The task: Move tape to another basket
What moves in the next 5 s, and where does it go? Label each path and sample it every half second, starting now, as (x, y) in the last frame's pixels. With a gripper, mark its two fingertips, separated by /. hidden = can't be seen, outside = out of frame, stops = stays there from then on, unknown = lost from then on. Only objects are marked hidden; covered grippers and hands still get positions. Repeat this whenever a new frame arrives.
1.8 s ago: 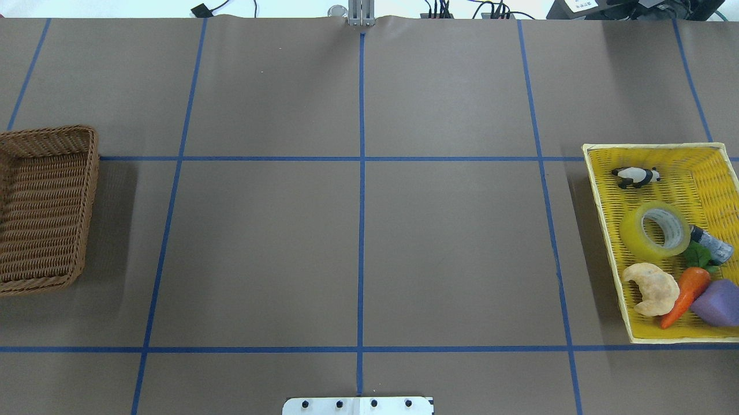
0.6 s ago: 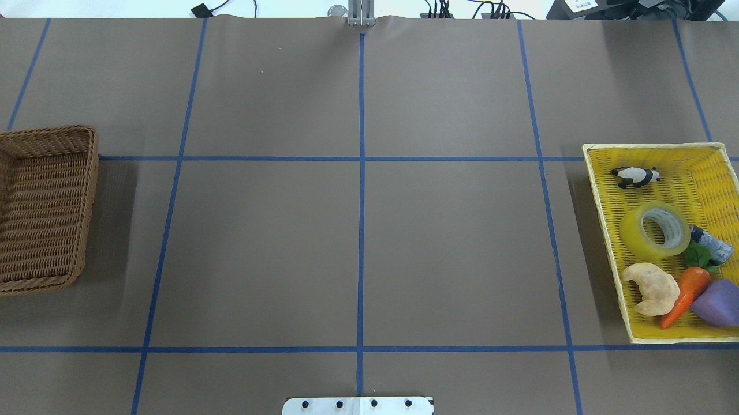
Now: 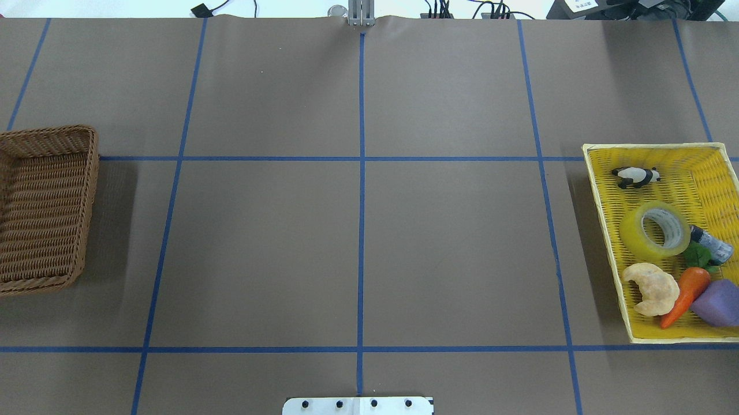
yellow tape roll: (655, 231) (655, 231) (655, 231) (655, 231) (655, 231) (655, 231) (659, 228) (659, 193) (650, 183) (641, 170) (610, 135)
robot's right gripper: outside (717, 176)/outside (687, 190)/(718, 169) (672, 209)/(698, 186) (664, 226)/(688, 203) (664, 228)/(678, 214) (669, 221)/(675, 216) (668, 189)/(673, 185) (640, 189)/(644, 189) (635, 182)/(634, 187) (601, 154)/(598, 161)

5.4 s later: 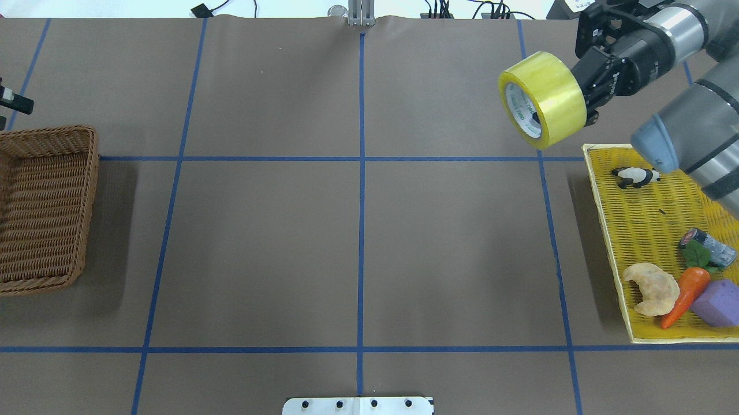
yellow tape roll: (543, 99) (532, 98) (519, 97) (471, 94) (409, 93) (371, 97) (350, 104) (340, 116) (331, 127) (323, 134) (319, 133)
robot's left gripper: (7, 124)/(32, 109) (69, 119)/(94, 105) (128, 130)/(154, 111) (176, 123)/(200, 93) (241, 122)/(256, 79) (271, 114)/(277, 59) (296, 129)/(299, 73) (311, 129)/(312, 71) (317, 126)/(316, 72) (323, 121)/(323, 81) (324, 112)/(324, 96)
robot's right gripper: (535, 123)/(535, 132) (491, 126)/(492, 135) (508, 123)/(506, 135) (448, 116)/(446, 127) (396, 117)/(396, 128) (361, 121)/(361, 131) (347, 126)/(348, 137) (336, 140)/(337, 150) (327, 151)/(328, 162) (320, 157)/(322, 167) (319, 150)/(322, 169)

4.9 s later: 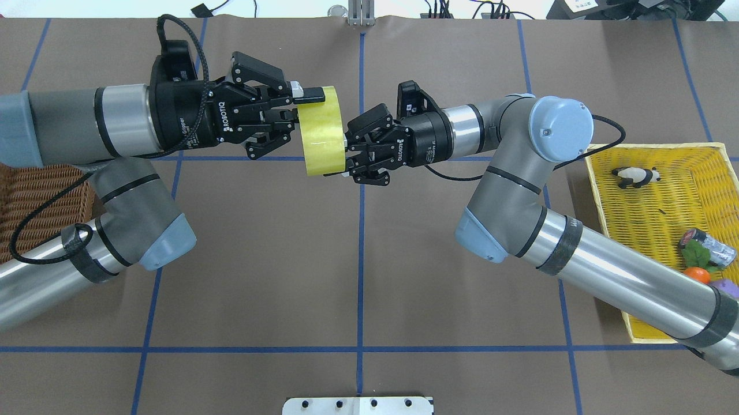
yellow tape roll: (321, 131) (310, 137) (285, 141) (231, 126) (159, 114) (103, 117) (56, 129) (22, 159) (10, 189) (14, 196) (20, 207)
robot's left gripper: (325, 112)/(325, 95) (314, 116)/(314, 102) (290, 120)/(289, 107) (243, 109)/(242, 98) (167, 95)/(167, 86) (108, 104)/(110, 97) (60, 126)/(64, 122) (26, 172)/(32, 169) (25, 183)/(32, 181) (29, 190)/(37, 188) (43, 208)/(53, 206)
robot's right gripper: (319, 154)/(321, 168) (333, 139)/(337, 179) (373, 129)/(375, 169) (414, 108)/(419, 143) (431, 103)/(443, 144) (478, 112)/(495, 146) (521, 118)/(545, 148) (564, 125)/(592, 145) (601, 128)/(634, 137) (623, 137)/(662, 137) (631, 139)/(671, 137)

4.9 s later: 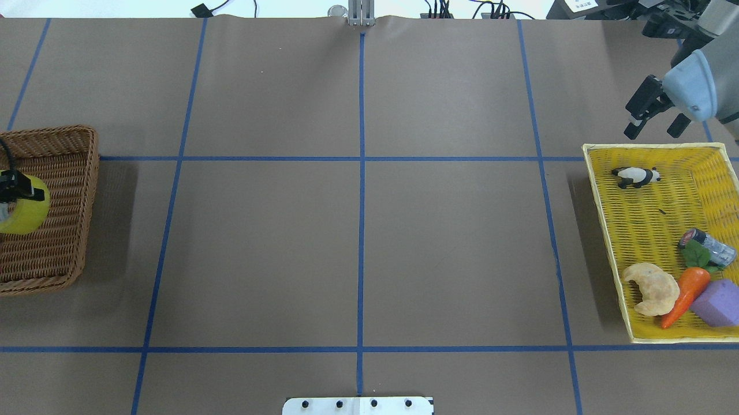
yellow tape roll: (18, 205) (24, 212) (30, 214) stops
robot's left gripper: (39, 203)/(49, 201) (45, 213)/(56, 212) (51, 211)/(62, 211) (45, 211)/(69, 209) (45, 196)/(90, 193) (44, 176)/(94, 173) (0, 152)/(54, 164) outside outside outside outside
robot's right gripper: (630, 138)/(670, 136) (631, 140)/(671, 138) (630, 140)/(669, 137) (629, 139)/(668, 136) (648, 157)/(686, 151) (678, 178)/(718, 169) (719, 186)/outside outside outside stops

